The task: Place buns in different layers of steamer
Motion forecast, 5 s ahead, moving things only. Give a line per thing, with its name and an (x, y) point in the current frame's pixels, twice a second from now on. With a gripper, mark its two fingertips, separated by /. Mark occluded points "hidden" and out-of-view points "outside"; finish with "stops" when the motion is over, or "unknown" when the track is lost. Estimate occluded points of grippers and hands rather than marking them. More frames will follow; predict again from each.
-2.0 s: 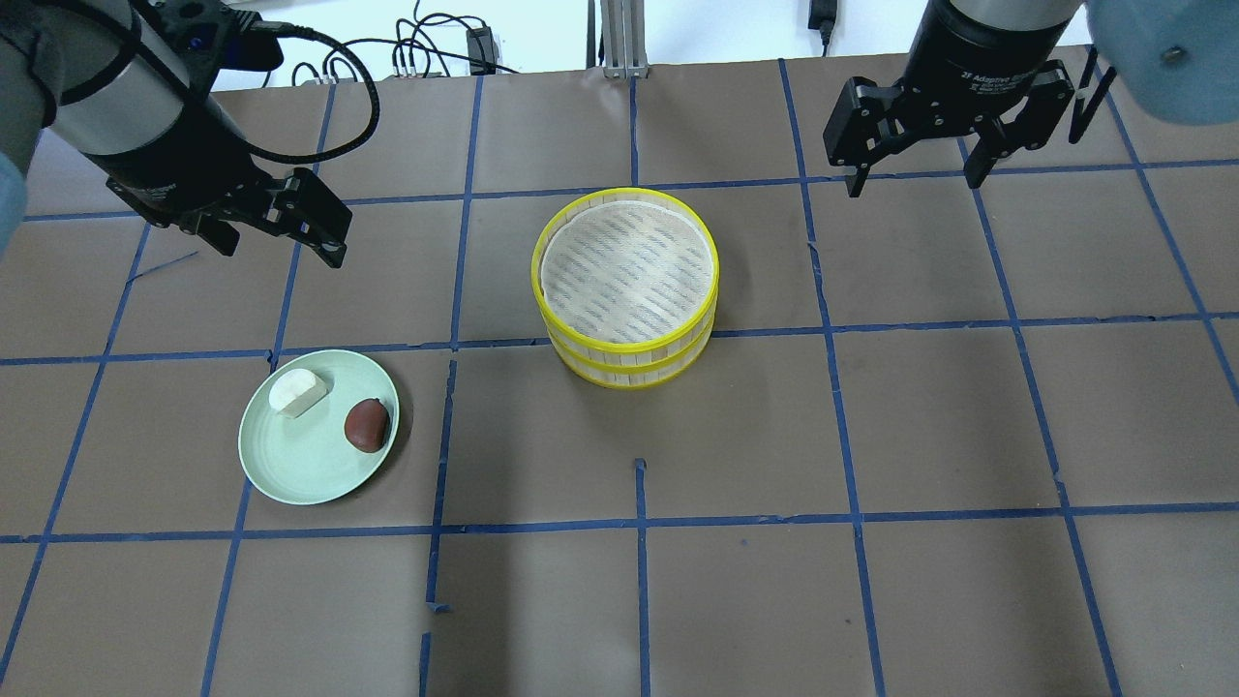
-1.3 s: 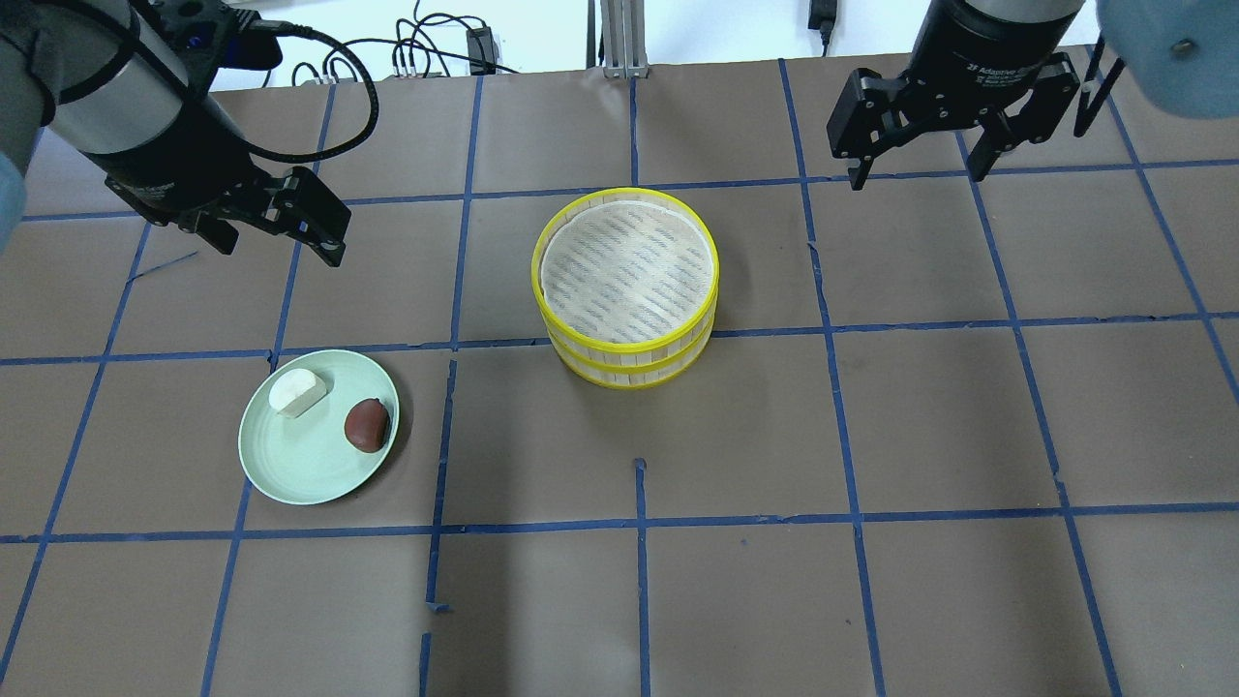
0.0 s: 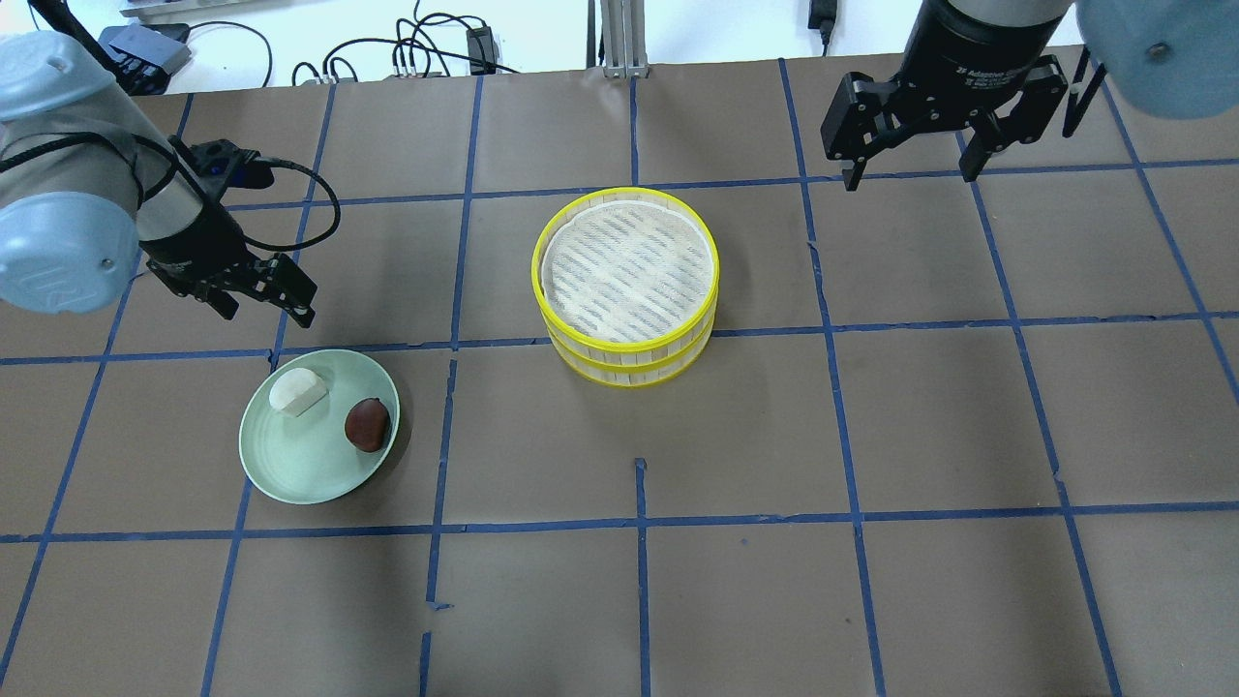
white bun: (296, 391) (296, 391) (294, 392) (292, 388) (286, 337) (294, 258) (403, 261) (513, 263) (587, 269) (574, 282) (561, 295)
yellow steamer layer with plain liner: (625, 277) (625, 277) (625, 277) (625, 277) (625, 273) (642, 261) (730, 257) (818, 253) (872, 247) (840, 235) (809, 224)
robot's left gripper: (239, 323)/(308, 330) (241, 360)/(307, 369) (259, 389)/(323, 397) (277, 390)/(312, 395) (270, 339)/(277, 340) (284, 250)/(290, 251) (417, 225)/(423, 225) (548, 237)/(554, 235) (583, 269)/(603, 264) (538, 270)/(607, 260) (435, 281)/(506, 285)
robot's right gripper: (850, 180)/(958, 172) (803, 189)/(897, 183) (701, 227)/(778, 224) (672, 258)/(739, 254) (698, 259)/(714, 257) (727, 246)/(735, 246) (876, 206)/(883, 204) (964, 216)/(971, 214) (967, 222)/(974, 220) (967, 215)/(974, 214) (908, 206)/(916, 205)

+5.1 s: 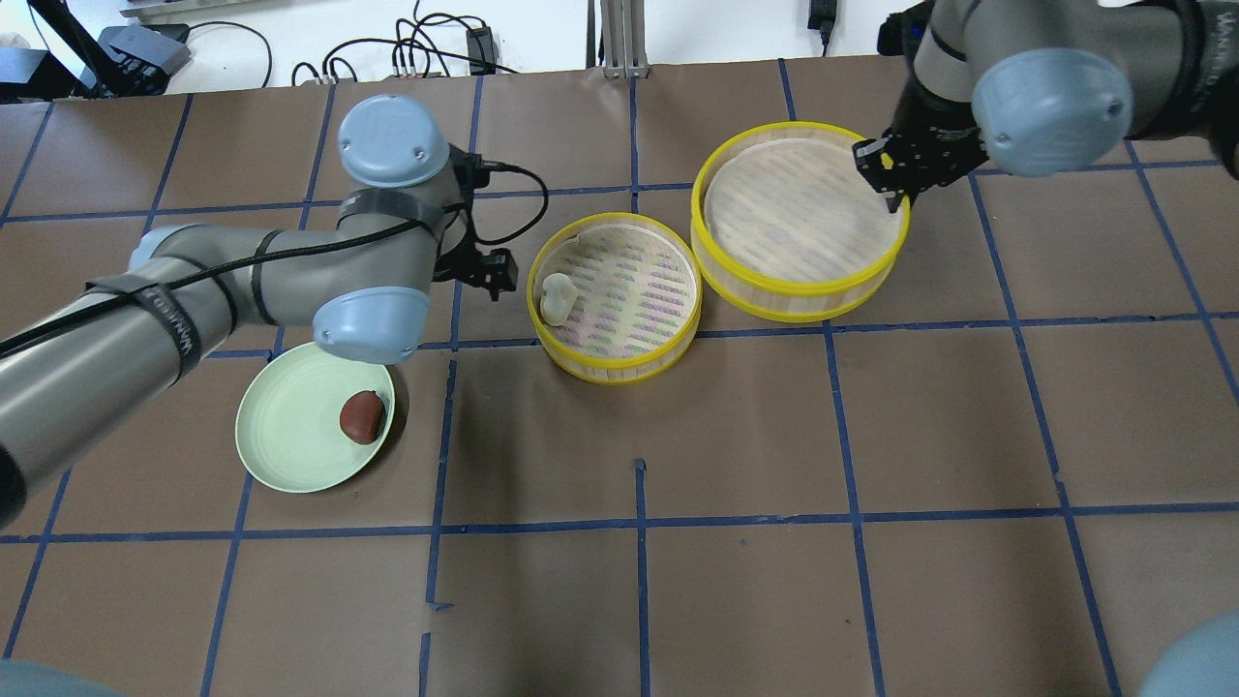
brown bun: (362, 416) (362, 416) (358, 416) (349, 417) (338, 392) (329, 346) (339, 291) (384, 245) (439, 237) (554, 235) (604, 231)
yellow steamer layer with plain liner: (800, 221) (657, 237) (617, 262) (609, 273) stops
robot's left gripper: (397, 304)/(468, 311) (325, 373)/(395, 385) (313, 395)/(379, 409) (329, 406)/(359, 413) (337, 387)/(343, 388) (323, 330)/(329, 331) (334, 267)/(341, 269) (376, 225)/(383, 226) (456, 220)/(463, 221) (558, 219)/(563, 219) (563, 218)/(614, 215)
robot's right gripper: (872, 207)/(880, 206) (743, 234)/(751, 234) (703, 257)/(710, 258) (698, 272)/(705, 272) (695, 262)/(702, 262) (697, 273)/(704, 273) (697, 274)/(704, 274) (688, 251)/(747, 252) (770, 195)/(856, 198) (855, 174)/(959, 166) (864, 189)/(970, 179)

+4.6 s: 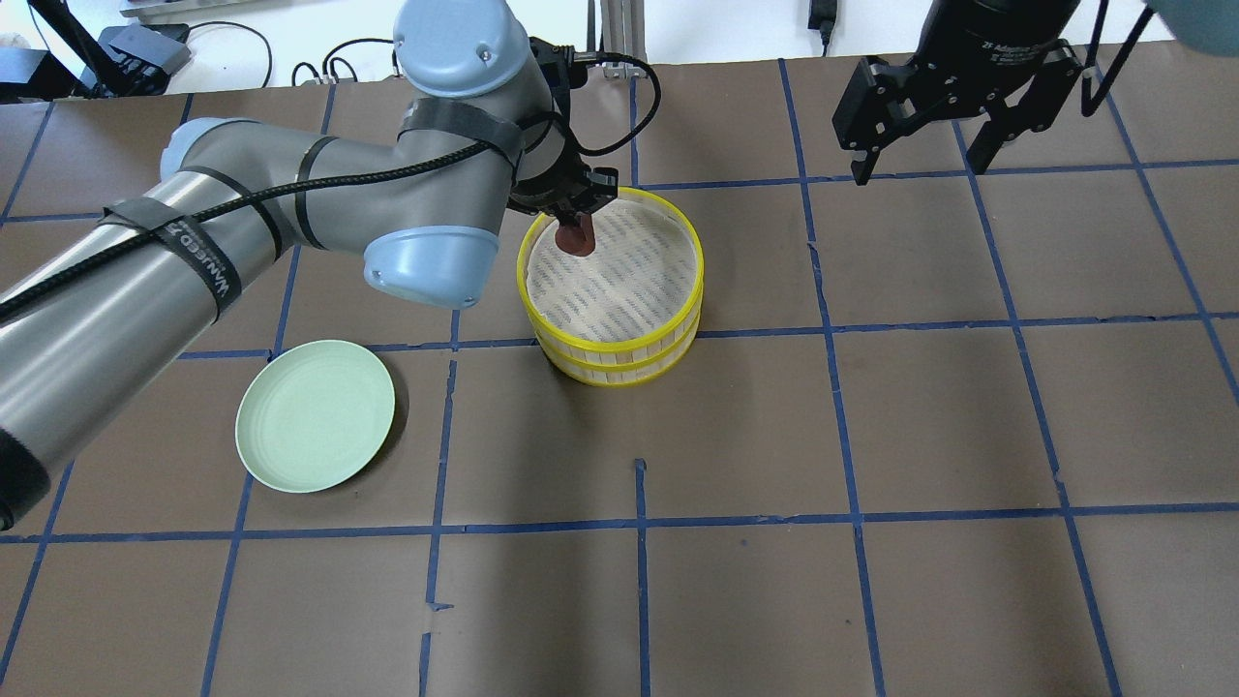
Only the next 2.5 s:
brown bun: (575, 234) (609, 231) (597, 232) (578, 233) (560, 234) (560, 234)
robot's left gripper: (566, 218)/(572, 218) (558, 218)/(619, 214) (547, 234)/(622, 232) (519, 204)/(595, 206) (383, 178)/(468, 186) (270, 212)/(367, 216)

